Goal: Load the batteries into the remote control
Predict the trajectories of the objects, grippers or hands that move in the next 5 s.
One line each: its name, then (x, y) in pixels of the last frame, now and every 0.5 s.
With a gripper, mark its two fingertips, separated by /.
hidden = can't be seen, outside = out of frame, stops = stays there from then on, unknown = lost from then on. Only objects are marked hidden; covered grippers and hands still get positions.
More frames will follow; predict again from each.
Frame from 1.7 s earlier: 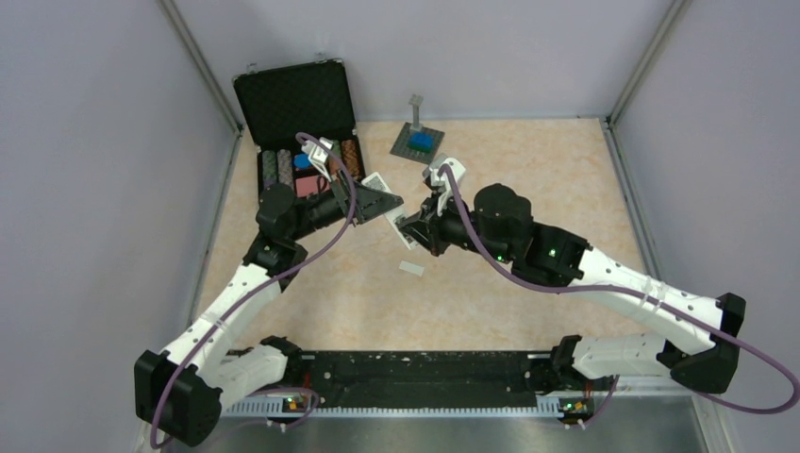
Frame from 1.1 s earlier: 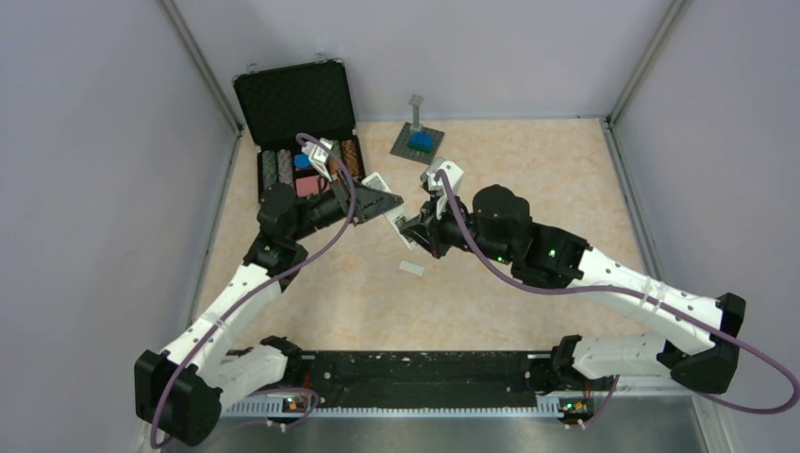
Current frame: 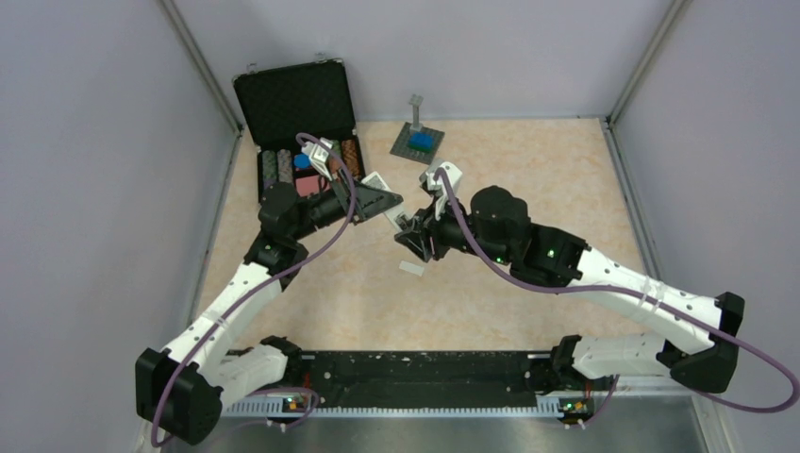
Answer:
white remote control: (391, 210) (390, 209) (388, 203) (384, 197) stops
small dark battery: (402, 224) (402, 224) (402, 220) (400, 216) hidden hidden hidden (398, 216) (398, 216) (398, 215) (396, 206)
robot's left gripper: (400, 198)/(402, 196) (400, 197)/(402, 196) (394, 189)/(395, 188) (391, 182)/(392, 182) (390, 180)/(391, 180) (389, 180)/(390, 180) (389, 181)/(390, 180) (388, 184)/(389, 183) (387, 184)/(388, 183) (386, 184)/(387, 181) (383, 180)/(385, 176)
robot's right gripper: (396, 235)/(406, 223) (397, 234)/(417, 212) (414, 204)/(446, 201) (393, 201)/(418, 213) (387, 208)/(407, 221) (390, 203)/(407, 220) (388, 204)/(402, 219) (390, 205)/(400, 217) (390, 206)/(399, 217) (389, 207)/(398, 216) (388, 216)/(399, 225)

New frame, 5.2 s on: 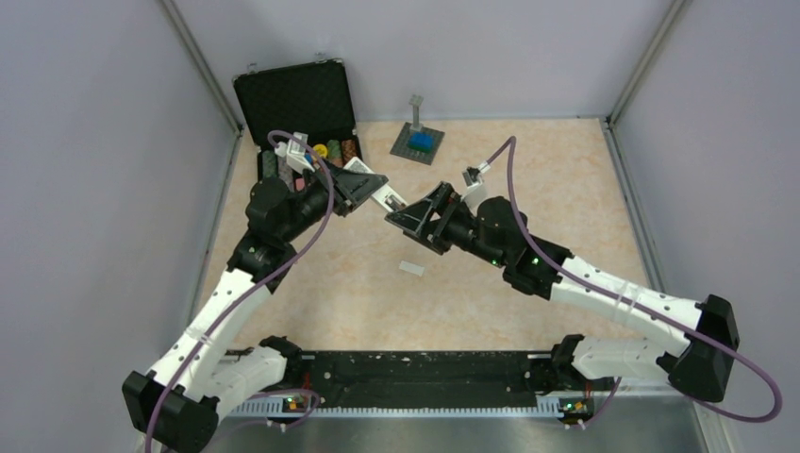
white remote control: (380, 191) (382, 198) (382, 204) (381, 202) (378, 199) (377, 200) (376, 201) (377, 202) (378, 203) (379, 207) (380, 214)
small dark battery: (396, 206) (397, 215) (398, 224) (397, 221) (395, 219) hidden hidden (392, 220) (392, 220) (393, 225) (393, 234)
robot's left gripper: (383, 180)/(385, 177) (387, 185)/(389, 183) (389, 190)/(391, 189) (387, 188)/(389, 187) (385, 185)/(387, 184) (385, 185)/(387, 184) (384, 187)/(386, 186) (384, 189)/(386, 188) (384, 188)/(386, 188) (384, 190)/(386, 190) (384, 196)/(387, 196)
robot's right gripper: (388, 215)/(404, 228) (391, 209)/(407, 221) (390, 206)/(403, 217) (389, 209)/(397, 215) (386, 208)/(392, 213) (385, 210)/(390, 214) (384, 214)/(397, 224) (395, 223)/(401, 226) (395, 225)/(399, 226) (392, 225)/(404, 231) (429, 221)/(447, 225)

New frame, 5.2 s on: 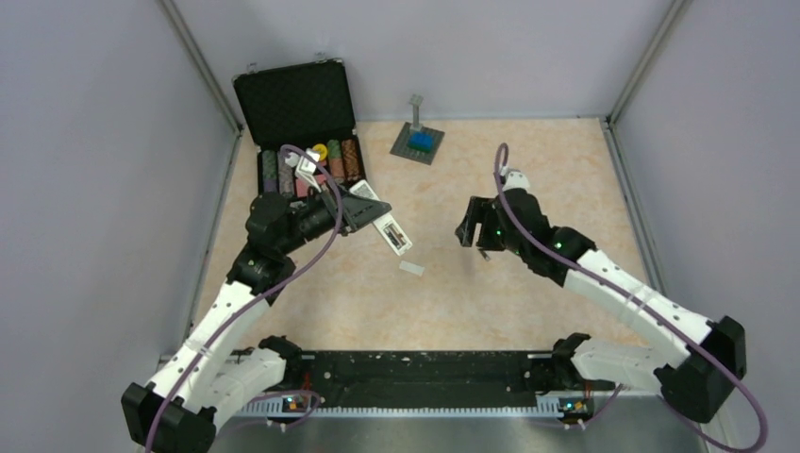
white remote control: (381, 218) (384, 225) (386, 231) (392, 236) (398, 241) (410, 248) (420, 254) (424, 260) (425, 264) stops
small dark battery: (394, 238) (395, 244) (396, 250) (399, 255) (403, 260) (413, 264) (423, 270) (427, 278) (427, 282) stops
small dark battery: (484, 254) hidden hidden hidden (459, 243) (446, 258) (437, 274) (436, 282) stops
robot's left gripper: (386, 205)/(389, 204) (389, 218)/(392, 216) (391, 221)/(394, 219) (394, 224)/(397, 222) (404, 234)/(407, 231) (413, 240)/(416, 235) (429, 250)/(432, 246) (432, 257)/(435, 253) (431, 262)/(435, 258) stops
robot's right gripper: (459, 230)/(484, 231) (483, 256)/(503, 250) (486, 254)/(491, 253) (484, 253)/(485, 253) (458, 239)/(458, 239) (446, 260)/(446, 260) (437, 278)/(437, 278) (439, 286)/(439, 286) stops

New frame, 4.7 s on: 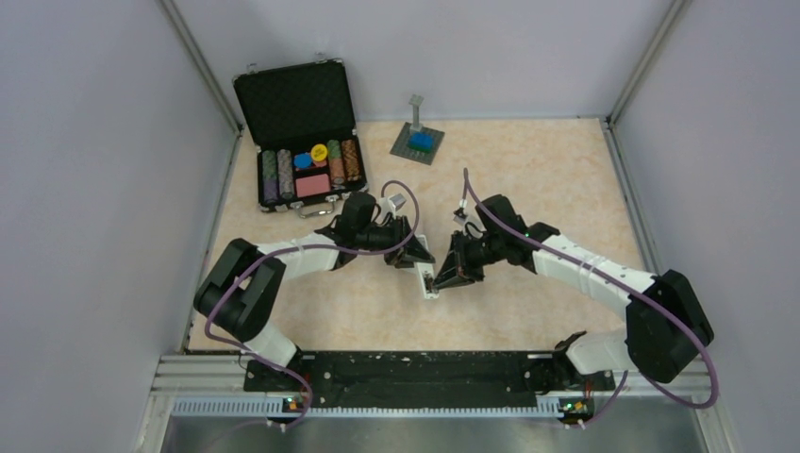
white remote control: (425, 267) (426, 268) (426, 268) (426, 268) (426, 269) (430, 267) (433, 264) (434, 260) stops
small dark battery: (428, 284) (429, 285) (429, 285) (429, 285) (429, 285) (433, 283) (435, 279) (436, 275) stops
small dark battery: (431, 287) (432, 285) (432, 285) (432, 285) (432, 285) (437, 282) (438, 278) (439, 274) stops
robot's left gripper: (431, 264)/(435, 260) (431, 265)/(434, 261) (431, 266)/(434, 262) (431, 266)/(434, 262) (432, 267)/(436, 263) (438, 265)/(441, 260) (442, 259)/(445, 254) stops
robot's right gripper: (433, 286)/(434, 286) (433, 286)/(436, 287) (434, 286)/(438, 287) (432, 285)/(440, 288) (437, 281)/(447, 284) (446, 265)/(451, 258) (447, 280)/(449, 275) (445, 276)/(446, 273) stops

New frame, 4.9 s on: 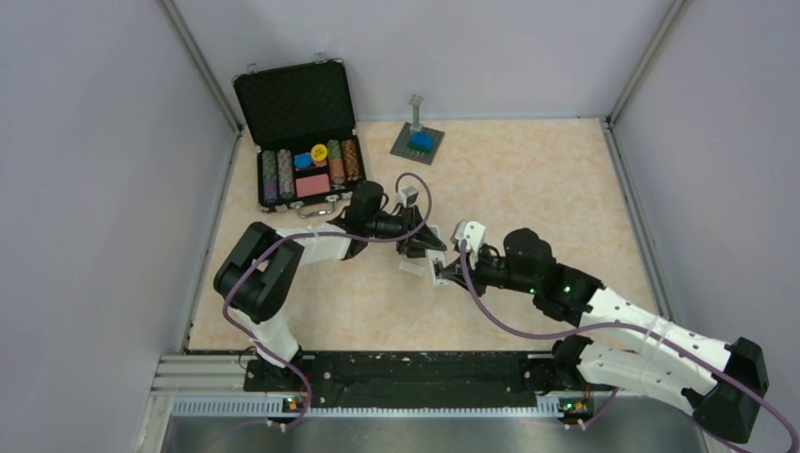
white remote control: (436, 255) (436, 254) (436, 254) (435, 253) (433, 258) (427, 256) (421, 253) (412, 250) (398, 251) (385, 251) (369, 256)
small dark battery: (438, 270) (438, 268) (438, 268) (438, 269) (436, 273) (429, 273) (422, 272) (414, 270) (402, 268) (391, 266) (378, 269)
small dark battery: (441, 269) (441, 268) (441, 268) (441, 269) (439, 273) (432, 273) (426, 272) (417, 270) (406, 268) (394, 265) (381, 268)
robot's left gripper: (445, 253)/(447, 248) (444, 252)/(446, 247) (444, 251)/(446, 246) (443, 250)/(445, 245) (442, 254)/(445, 250) (436, 252)/(439, 250) (428, 241)/(431, 241) (426, 243)/(428, 244) (425, 244)/(428, 245) (420, 239)/(423, 239) (373, 252)/(377, 248)
robot's right gripper: (442, 272)/(443, 270) (446, 269)/(447, 267) (445, 272)/(446, 271) (442, 271)/(442, 270) (439, 265)/(439, 265) (435, 251)/(444, 245) (426, 274)/(443, 263) (422, 274)/(432, 265) (422, 272)/(423, 271) (420, 271)/(435, 260) (421, 277)/(440, 264)

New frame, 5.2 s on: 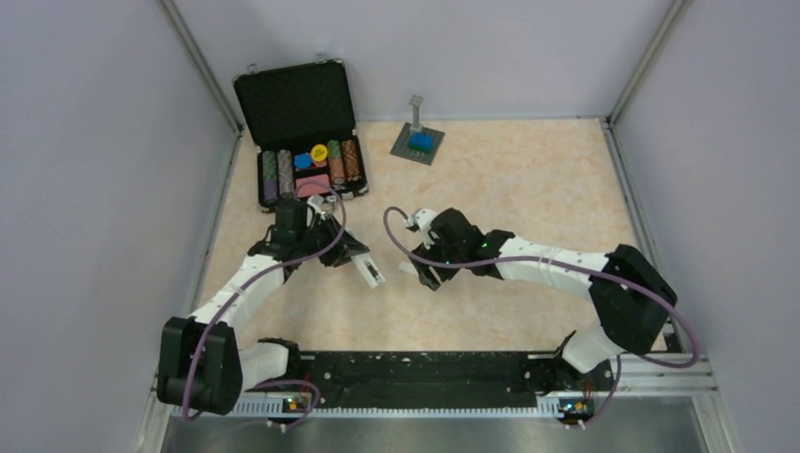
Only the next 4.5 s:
white remote control: (362, 260) (347, 267) (343, 268) (344, 270) (345, 273) (345, 273) (346, 273) (352, 270) (356, 260) (345, 260)
small dark battery: (372, 273) (357, 278) (353, 278) (354, 280) (355, 283) (355, 283) (356, 283) (361, 281) (365, 272) (355, 271)
small dark battery: (375, 272) (360, 277) (356, 277) (356, 279) (358, 280) (358, 280) (358, 281) (363, 279) (368, 271) (358, 269)
robot's left gripper: (363, 253)/(367, 249) (345, 259)/(350, 254) (342, 262)/(346, 256) (343, 266)/(348, 260) (344, 265)/(348, 260) (344, 265)/(348, 260) (344, 266)/(348, 261) (351, 263)/(354, 259) (361, 250)/(364, 247) (341, 247)/(345, 244)
robot's right gripper: (421, 280)/(437, 263) (420, 281)/(429, 260) (412, 267)/(416, 260) (414, 274)/(423, 263) stops

